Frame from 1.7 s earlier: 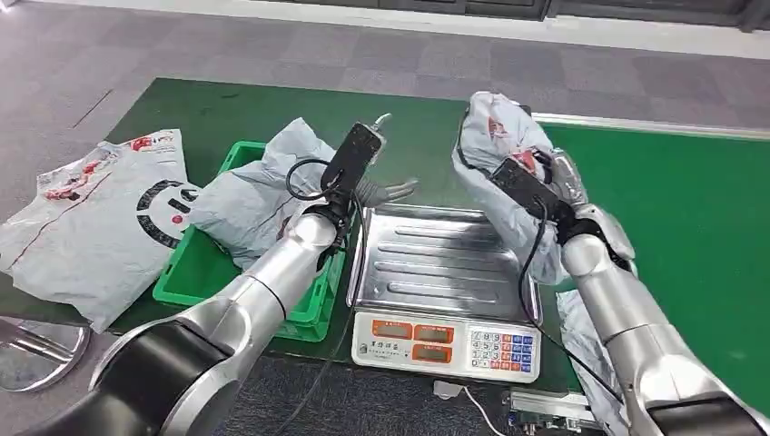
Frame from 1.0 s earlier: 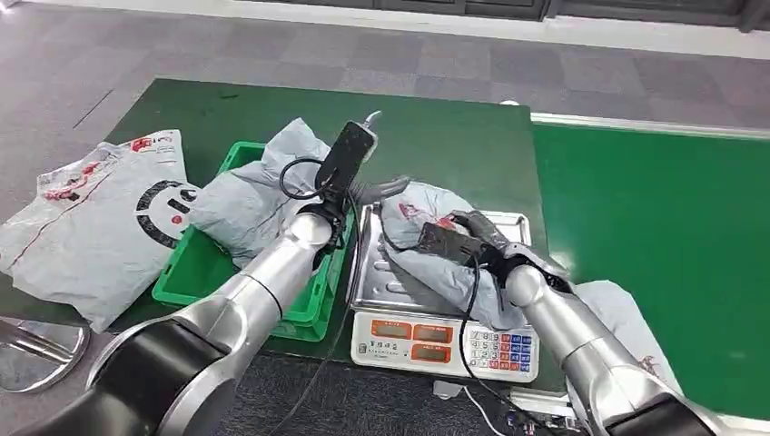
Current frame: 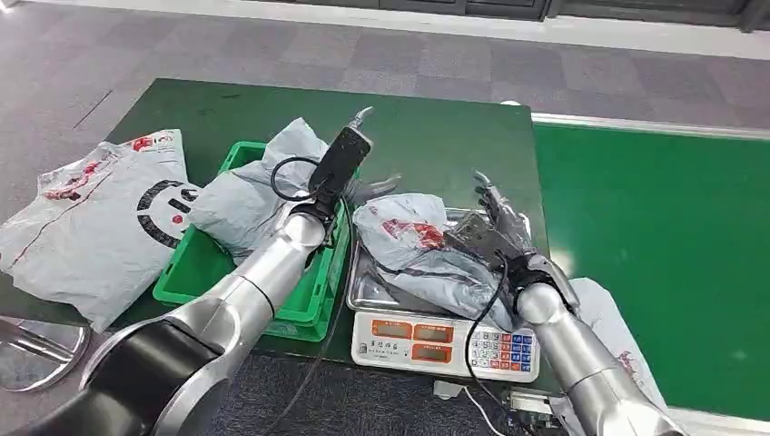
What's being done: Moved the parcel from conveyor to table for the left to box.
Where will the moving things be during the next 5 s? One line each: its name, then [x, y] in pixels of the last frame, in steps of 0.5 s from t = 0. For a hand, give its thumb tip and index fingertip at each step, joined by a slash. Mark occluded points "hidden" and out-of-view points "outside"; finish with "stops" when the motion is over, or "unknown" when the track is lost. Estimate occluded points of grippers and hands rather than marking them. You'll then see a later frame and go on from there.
grey parcel bag with red print: [436, 257] [440, 261] [446, 264] [449, 273] [456, 283] [465, 282] [473, 252] [439, 160] [378, 109] [323, 128] [274, 162]
left robot hand: [401, 177]/[373, 108] [407, 181]/[383, 109] [409, 221]/[427, 165] [415, 247]/[444, 201] [419, 262]/[443, 234] [423, 266]/[444, 245] [426, 245]/[444, 219] [396, 171]/[405, 141] [348, 128]/[352, 98] [306, 142]/[304, 113] [268, 167]/[255, 141]
right robot hand: [446, 235]/[475, 176] [503, 214]/[542, 159] [597, 211]/[657, 167] [625, 218]/[693, 179] [632, 222]/[703, 184] [640, 226]/[713, 190] [644, 237]/[715, 200] [642, 231]/[707, 195] [634, 229]/[694, 194] [630, 243]/[688, 207] [630, 260]/[687, 223]

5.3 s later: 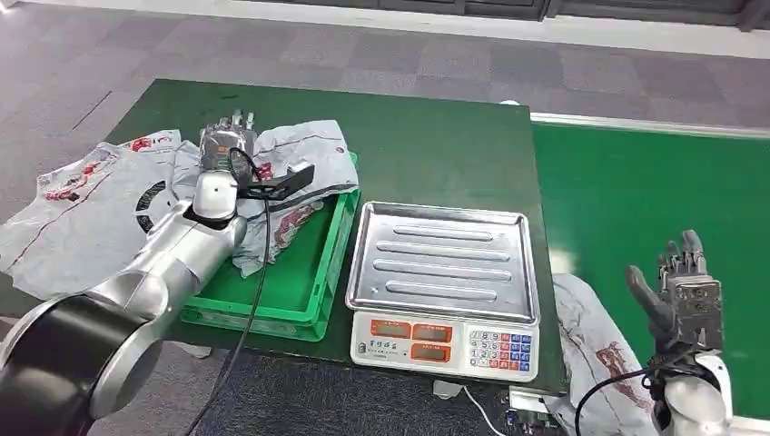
grey parcel bag with red print: [604, 357] [604, 357] [604, 357] [604, 357] [604, 357] [604, 357] [604, 357] [599, 357] [593, 365] [606, 332] [624, 288]
left robot hand: [267, 160]/[251, 113] [278, 145]/[261, 83] [289, 130]/[274, 58] [356, 180]/[346, 114] [407, 215]/[401, 153] [436, 228]/[428, 165] [434, 224]/[421, 157] [418, 217]/[404, 149] [404, 217]/[392, 147] stops
right robot hand: [632, 266]/[689, 230] [627, 270]/[694, 237] [620, 277]/[685, 243] [587, 270]/[645, 227] [569, 270]/[625, 222] [570, 278]/[632, 234] [581, 315]/[646, 249] [584, 365]/[627, 323] [589, 384]/[607, 352] [617, 348]/[625, 315] [650, 300]/[652, 265]

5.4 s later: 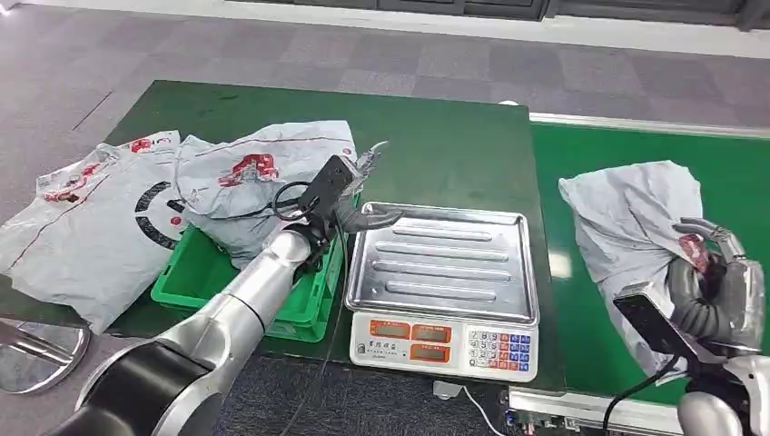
grey parcel bag with red print: [638, 253] [629, 204] [527, 235] [454, 253] [421, 253] [433, 249] [436, 249] [440, 253] [440, 252] [445, 208] [451, 165]
left robot hand: [402, 213]/[387, 142] [426, 204]/[412, 131] [427, 200]/[410, 130] [427, 197]/[407, 130] [422, 196]/[403, 130] [420, 196]/[397, 128] [420, 199]/[399, 130] [428, 224]/[424, 152] [439, 245]/[468, 201] [451, 203]/[469, 166] [463, 161]/[470, 132]
right robot hand: [677, 261]/[674, 225] [668, 208]/[666, 175] [551, 234]/[543, 210] [467, 249]/[455, 230] [434, 246]/[421, 226] [452, 247]/[485, 169] [467, 251]/[504, 172] [521, 247]/[568, 159] [592, 208]/[679, 157] [595, 184]/[681, 133] [598, 160]/[683, 110]

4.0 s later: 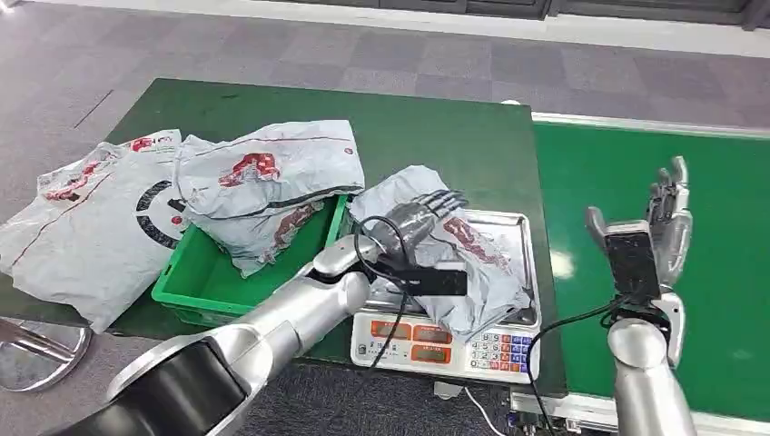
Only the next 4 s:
grey parcel bag with red print: [440, 252] [445, 208] [451, 165] [437, 130] [373, 125] [283, 141] [233, 166] [235, 176] [233, 173]
left robot hand: [439, 245]/[468, 201] [451, 203]/[469, 166] [463, 161]/[470, 132] [455, 135]/[460, 105] [403, 143]/[409, 109] [334, 165]/[331, 134] [294, 192]/[285, 165] [301, 194]/[291, 152] [309, 169]/[298, 107]
right robot hand: [592, 208]/[679, 157] [595, 184]/[681, 133] [598, 160]/[683, 110] [598, 153]/[680, 105] [589, 168]/[668, 123] [579, 181]/[654, 136] [576, 204]/[646, 160] [577, 249]/[647, 202] [576, 269]/[650, 221]

